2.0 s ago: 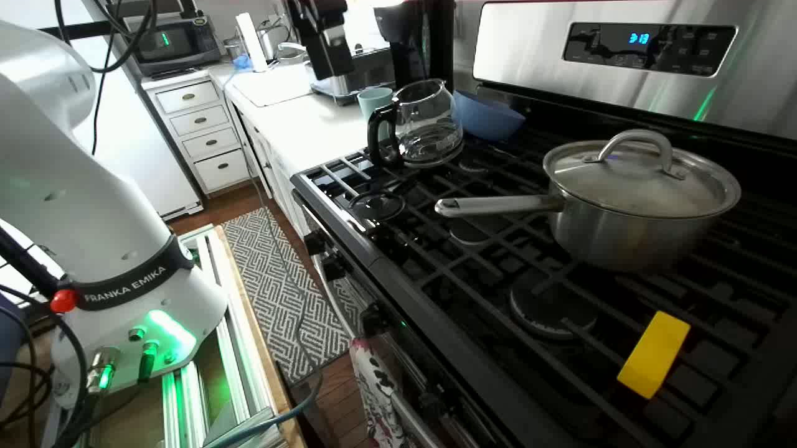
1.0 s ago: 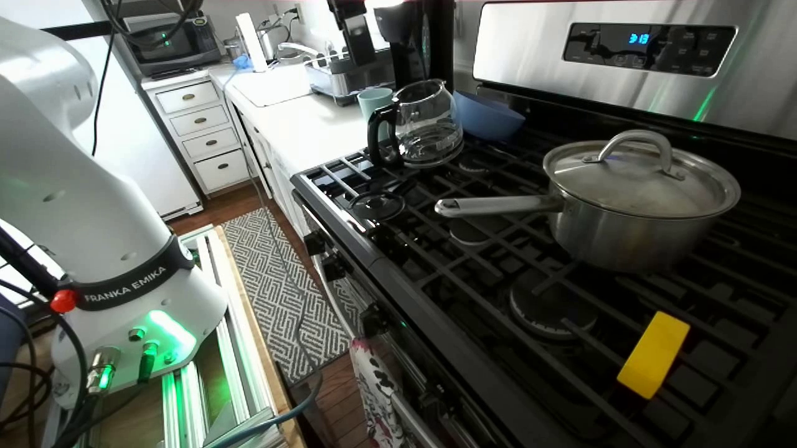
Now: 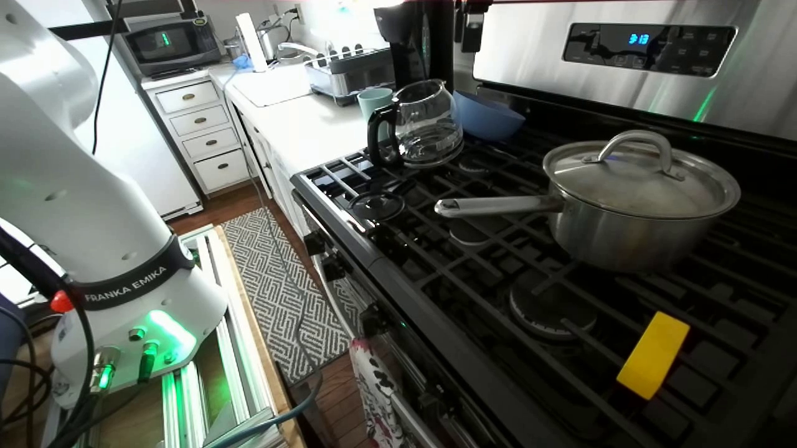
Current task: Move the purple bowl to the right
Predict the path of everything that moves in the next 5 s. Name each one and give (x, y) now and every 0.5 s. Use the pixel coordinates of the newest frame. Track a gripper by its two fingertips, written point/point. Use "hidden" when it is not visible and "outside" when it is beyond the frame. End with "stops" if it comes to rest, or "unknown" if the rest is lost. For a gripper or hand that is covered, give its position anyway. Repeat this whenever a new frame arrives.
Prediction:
gripper: (472, 52)/(464, 44) (500, 70)/(490, 54) (505, 88)/(494, 73) (504, 96)/(498, 79) (506, 119)/(504, 101) (509, 127)/(507, 110) (501, 125)/(498, 110) (491, 122)/(487, 118) (492, 123)/(491, 122) (498, 113)/(498, 112) (494, 118)/(492, 116)

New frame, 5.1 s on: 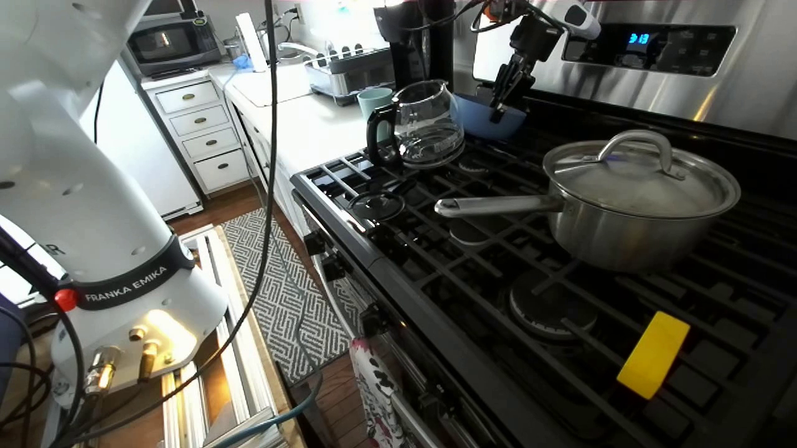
purple bowl: (488, 116) (489, 116) (489, 117) (491, 111) (493, 104) (515, 98) (538, 96) (549, 99) (548, 112) (552, 131) (550, 138)
gripper: (493, 123)/(490, 119) (492, 130)/(488, 126) (495, 126)/(494, 126) (495, 126)/(495, 125) (500, 115)/(499, 114) (512, 98)/(512, 97) (532, 104)/(532, 103) (526, 113)/(527, 111) (525, 123)/(527, 122) (525, 149)/(526, 148) (522, 155)/(524, 154)

